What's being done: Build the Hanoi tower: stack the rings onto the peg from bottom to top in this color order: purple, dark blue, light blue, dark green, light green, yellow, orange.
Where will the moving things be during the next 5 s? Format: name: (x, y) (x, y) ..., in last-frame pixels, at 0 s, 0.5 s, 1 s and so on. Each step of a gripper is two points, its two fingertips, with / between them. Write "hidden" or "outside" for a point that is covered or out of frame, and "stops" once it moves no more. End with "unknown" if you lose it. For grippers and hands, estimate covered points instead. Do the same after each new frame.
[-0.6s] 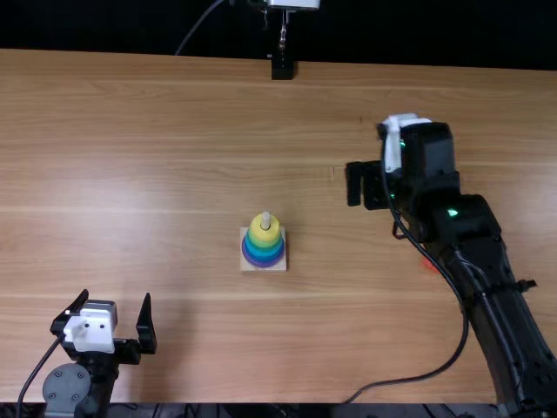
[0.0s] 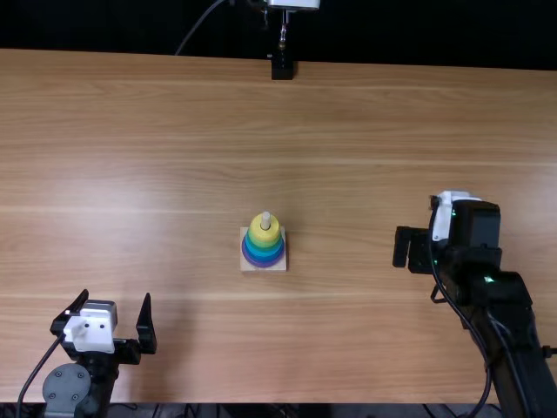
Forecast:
orange ring: hidden hidden (436, 259) (436, 259) (436, 259) (436, 259) (432, 258) (423, 255) hidden hidden hidden
robot's right gripper: (397, 233)/(451, 234) (417, 258)/(475, 259) (415, 277)/(468, 282) (422, 258)/(472, 269) (416, 242)/(466, 252) (402, 245)/(450, 253) (399, 246)/(447, 255) (397, 249)/(420, 251) (382, 244)/(405, 243) (333, 227)/(357, 219) (284, 222)/(308, 209)

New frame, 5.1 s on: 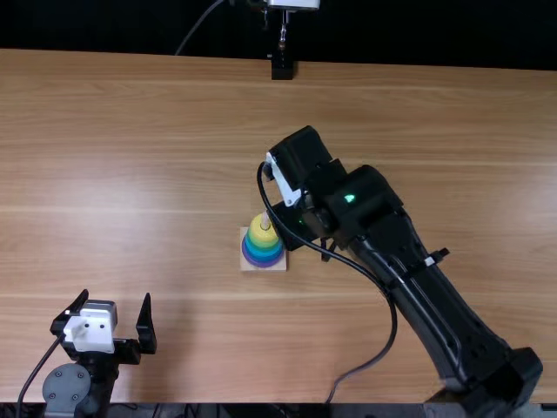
robot's right gripper: (276, 225)/(300, 212) (255, 212)/(279, 198) (249, 217)/(272, 203) (245, 220)/(273, 203) (237, 219)/(278, 194) (330, 150)/(389, 136) (421, 217)/(488, 217) (424, 271)/(485, 276) (413, 282)/(470, 286) (409, 289)/(466, 293) (409, 289)/(466, 293)

